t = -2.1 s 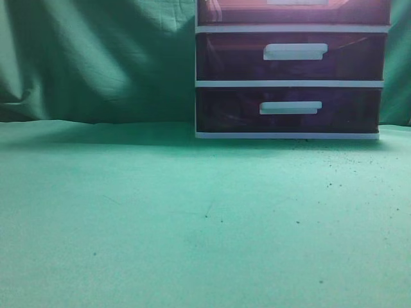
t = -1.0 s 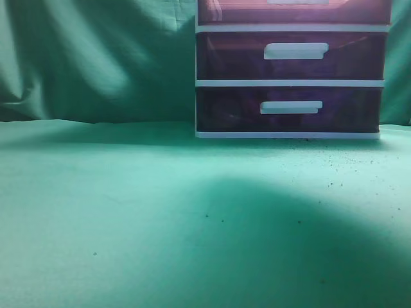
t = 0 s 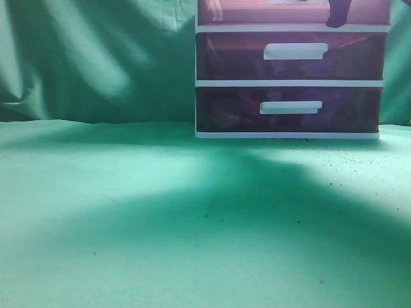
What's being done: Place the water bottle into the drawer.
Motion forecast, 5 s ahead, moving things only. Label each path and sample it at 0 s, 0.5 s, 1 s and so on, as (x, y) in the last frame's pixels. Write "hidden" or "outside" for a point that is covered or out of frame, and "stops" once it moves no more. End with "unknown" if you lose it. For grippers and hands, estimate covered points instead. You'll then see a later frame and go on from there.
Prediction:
clear plastic water bottle: hidden hidden hidden hidden hidden (213, 4) (220, 5) (259, 6) (301, 7) (288, 8) (284, 10)

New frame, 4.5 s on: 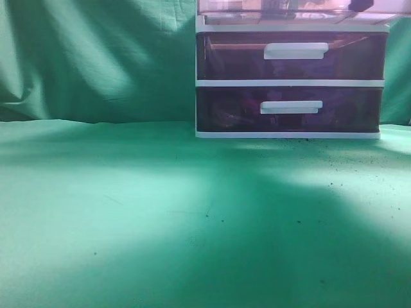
clear plastic water bottle: (288, 8) (284, 10) (280, 12) stops

